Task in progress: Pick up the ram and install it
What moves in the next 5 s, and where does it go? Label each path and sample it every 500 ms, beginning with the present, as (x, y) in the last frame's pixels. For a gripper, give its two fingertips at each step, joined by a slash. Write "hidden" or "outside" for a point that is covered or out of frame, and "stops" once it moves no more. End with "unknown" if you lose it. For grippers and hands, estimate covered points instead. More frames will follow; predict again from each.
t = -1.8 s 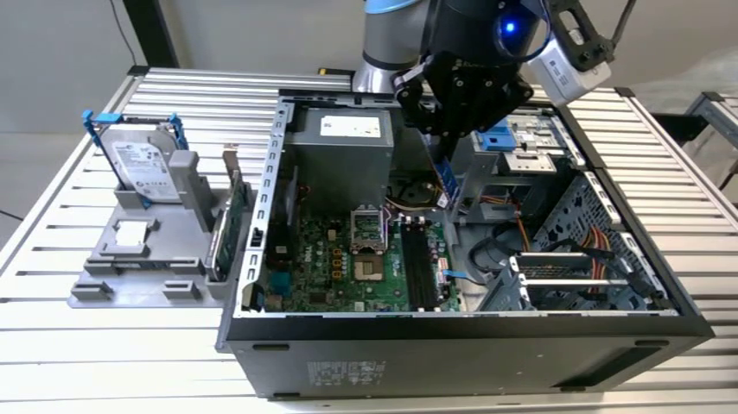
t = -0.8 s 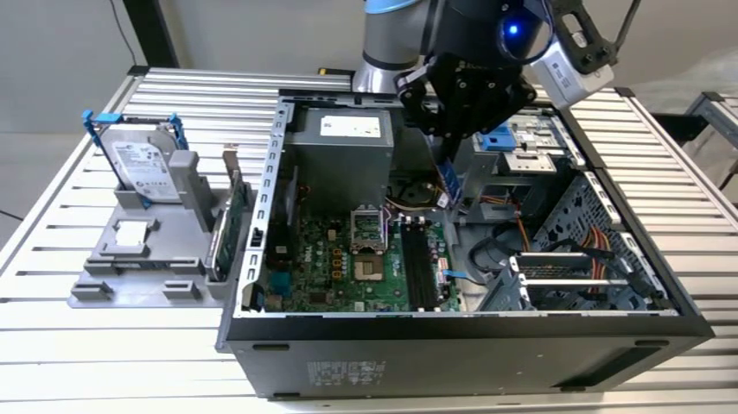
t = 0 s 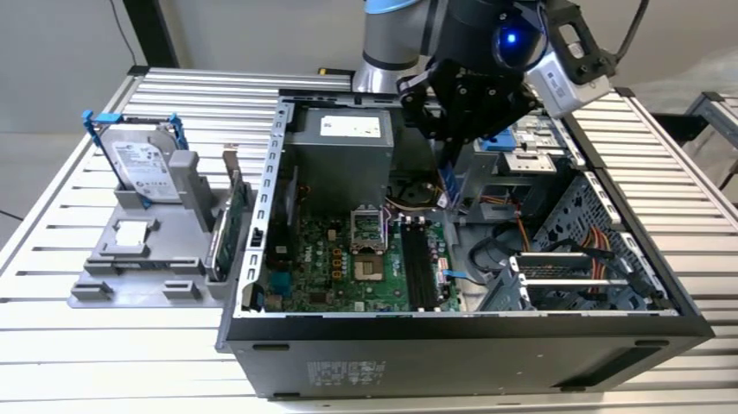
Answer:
blue RAM stick: (442, 164) (441, 166) (441, 167) (441, 169) (441, 173) (440, 179) (439, 186) (437, 192) (436, 197) (435, 200) (433, 205)
gripper: (444, 162)/(444, 162) (444, 163)/(444, 163) (444, 164)/(444, 164) (444, 165)/(444, 165) (443, 168)/(443, 168) (442, 174)/(442, 174) (440, 180)/(440, 180) (439, 186)/(439, 186) (437, 191)/(437, 191) (436, 196)/(436, 196) (434, 200)/(434, 200)

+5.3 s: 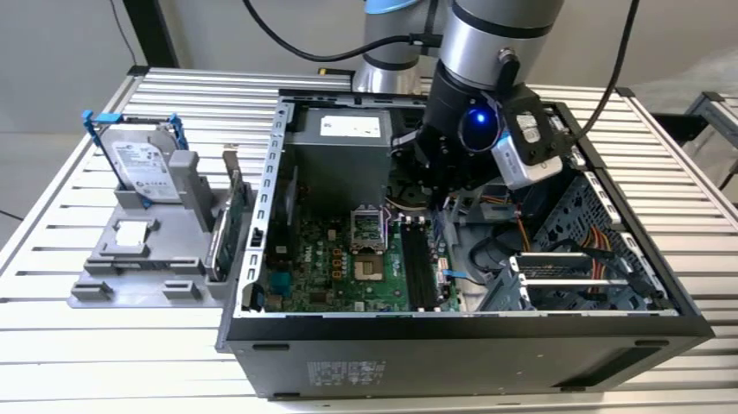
blue RAM stick: (432, 208) (432, 213) (434, 218) (439, 222) (439, 225) (439, 228) (439, 231) (438, 234) (438, 238) (438, 241) (438, 244)
gripper: (434, 204)/(434, 204) (433, 209)/(433, 209) (434, 213)/(434, 213) (439, 216)/(439, 216) (439, 220)/(439, 220) (439, 227)/(439, 227) (438, 232)/(438, 232) (438, 233)/(438, 233) (438, 235)/(438, 235) (438, 238)/(438, 238) (437, 241)/(437, 241)

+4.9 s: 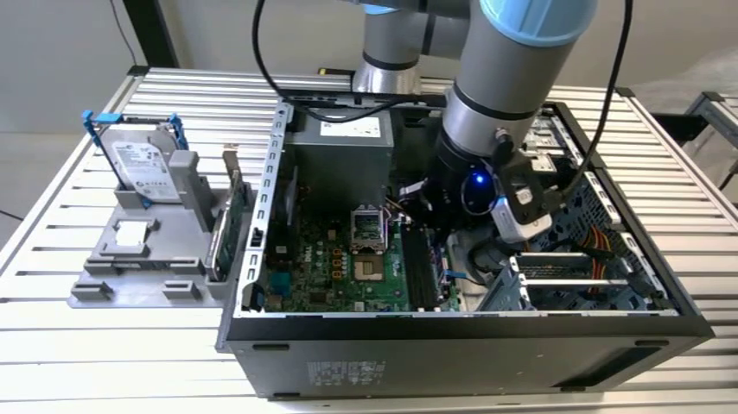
blue RAM stick: (438, 244) (437, 246) (437, 249) (436, 252) (436, 254) (436, 256) stops
gripper: (437, 241)/(437, 241) (437, 244)/(437, 244) (436, 247)/(436, 247) (436, 250)/(436, 250) (436, 254)/(436, 254) (435, 256)/(435, 256) stops

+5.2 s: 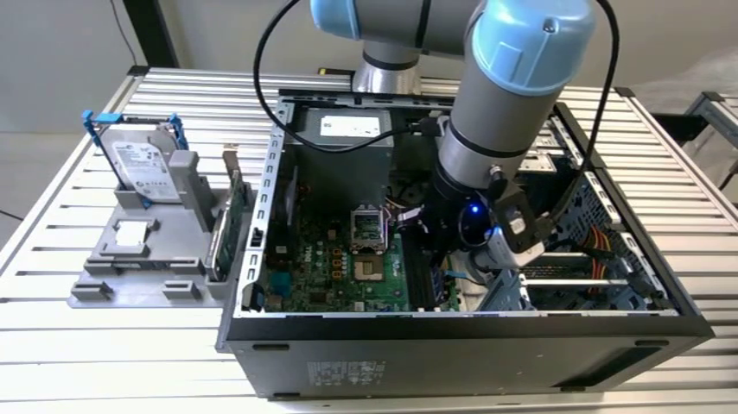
gripper: (434, 261)/(434, 261) (433, 261)/(433, 261) (433, 261)/(433, 261) (433, 261)/(433, 261) (433, 261)/(433, 261) (433, 261)/(433, 261) (432, 261)/(432, 261) (431, 261)/(431, 261) (465, 256)/(402, 255) (466, 252)/(403, 250) (469, 247)/(404, 245)

